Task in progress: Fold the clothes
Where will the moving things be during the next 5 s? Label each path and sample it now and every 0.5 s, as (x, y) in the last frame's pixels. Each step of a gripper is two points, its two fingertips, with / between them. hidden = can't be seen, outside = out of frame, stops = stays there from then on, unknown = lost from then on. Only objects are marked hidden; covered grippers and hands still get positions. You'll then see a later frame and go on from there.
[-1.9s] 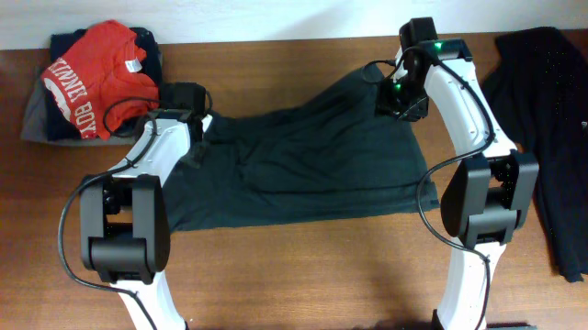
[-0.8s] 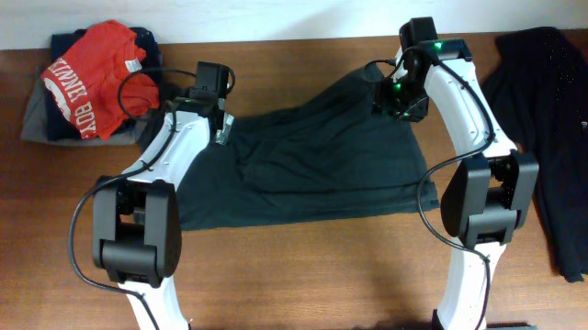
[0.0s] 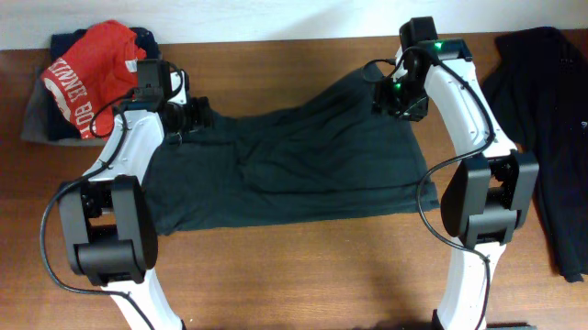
robot's left gripper: (181, 122)/(211, 115) (172, 126)/(198, 113) (177, 136)/(200, 122) (184, 128)/(187, 127) stops
robot's right gripper: (373, 110)/(396, 115) (373, 114)/(396, 119) (373, 114)/(396, 119) (368, 79)/(393, 86) (367, 34)/(391, 41) (360, 41)/(383, 49) (360, 54)/(383, 61) (357, 62)/(382, 67) (352, 66)/(378, 68) (360, 68)/(381, 69) (375, 70)/(375, 70)

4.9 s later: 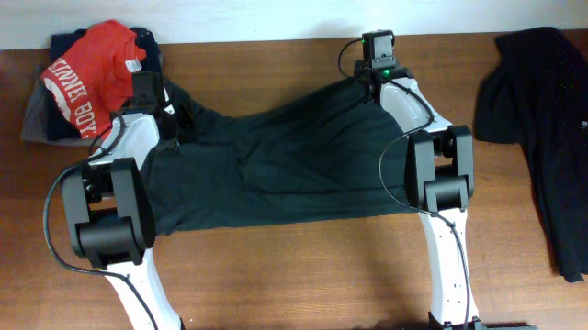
dark green t-shirt: (292, 163) (292, 161) (290, 159) (290, 164) (289, 169) (287, 174) stops
robot's left gripper: (186, 132)/(189, 130) (187, 133)/(187, 133) (174, 111)/(174, 111) (177, 138)/(177, 138) (177, 147)/(177, 147) (167, 170)/(167, 170) (160, 182)/(162, 181) (150, 186)/(168, 180) (154, 163)/(181, 154) (168, 141)/(193, 138) (178, 142)/(195, 143)
robot's right gripper: (371, 69)/(374, 69) (383, 47)/(383, 47) (388, 54)/(388, 54) (394, 67)/(394, 67) (404, 81)/(404, 81) (407, 99)/(408, 99) (407, 103)/(411, 104) (400, 103)/(418, 104) (397, 102)/(420, 104) stops

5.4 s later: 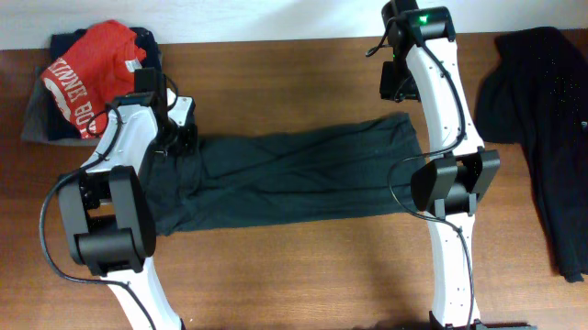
robot's left gripper: (186, 149)/(188, 149) (170, 146)/(170, 146) (156, 177)/(159, 176) (140, 193)/(170, 189) (171, 186)/(192, 182) (212, 191)/(231, 187) (219, 204)/(236, 199) (212, 204)/(228, 199) (203, 203)/(213, 199) (193, 203)/(202, 198) (192, 203)/(202, 199)
robot's right gripper: (395, 98)/(419, 99) (395, 97)/(418, 98) (393, 96)/(420, 98) (391, 96)/(422, 99) (369, 101)/(402, 104) (359, 100)/(391, 106) (369, 114)/(395, 122) (380, 132)/(392, 135) (411, 135)/(417, 137) (388, 124)/(419, 133) (343, 125)/(377, 136)

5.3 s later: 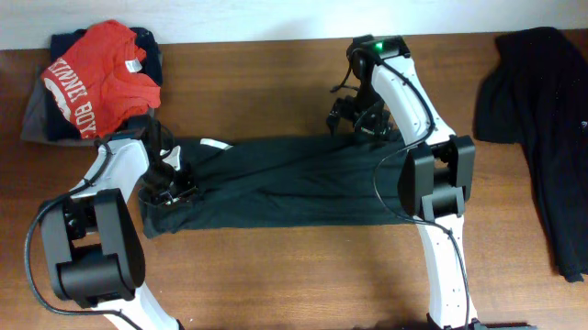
robot's right gripper: (335, 134)/(369, 149) (344, 142)/(372, 155) (367, 149)/(374, 152) (374, 150)/(376, 151) (362, 139)/(383, 149) (366, 147)/(381, 155) (389, 150)/(394, 152) (398, 141)/(409, 147) (405, 132)/(423, 144) (376, 142)/(396, 153) (392, 155)/(396, 157)

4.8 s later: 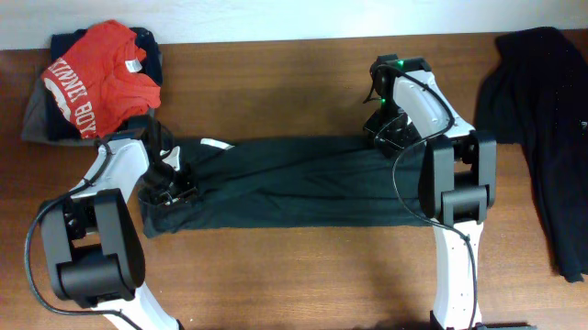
dark green t-shirt: (288, 182) (291, 184) (299, 186) (302, 187) stops
robot's left gripper: (191, 204)/(201, 199) (191, 204)/(200, 199) (189, 204)/(198, 200) (187, 204)/(197, 200) (163, 208)/(171, 202) (157, 200)/(164, 195) (201, 169)/(211, 165) (228, 153)/(242, 153) (227, 149)/(241, 150) (225, 149)/(240, 150) (219, 148)/(234, 149)
robot's right gripper: (381, 150)/(391, 155) (403, 150)/(403, 150) (413, 158)/(413, 159) (420, 157)/(422, 157) (421, 156)/(424, 157) (429, 144)/(466, 153) (431, 146)/(469, 164) (421, 163)/(450, 181) (422, 167)/(443, 180) (436, 174)/(441, 177) (454, 171)/(454, 171)

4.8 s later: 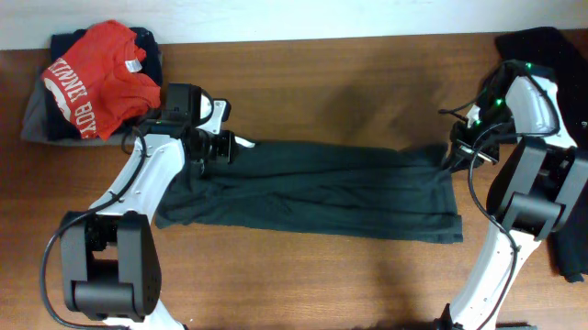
robot's left gripper: (221, 149)/(236, 149) (219, 148)/(233, 149) (219, 148)/(233, 149) (219, 148)/(233, 149) (219, 148)/(233, 149) (219, 149)/(233, 149) (219, 149)/(233, 149) (218, 150)/(233, 150) (232, 164)/(235, 164) (241, 178)/(241, 178) (226, 179)/(226, 179)
robot's right gripper: (445, 168)/(450, 170) (451, 163)/(466, 170) (439, 179)/(450, 185) (441, 179)/(441, 179) (455, 167)/(455, 167) (462, 170)/(463, 170) (461, 194)/(461, 194) (458, 194)/(489, 204) (440, 174)/(443, 175) (409, 174)/(409, 174) (410, 179)/(410, 179)

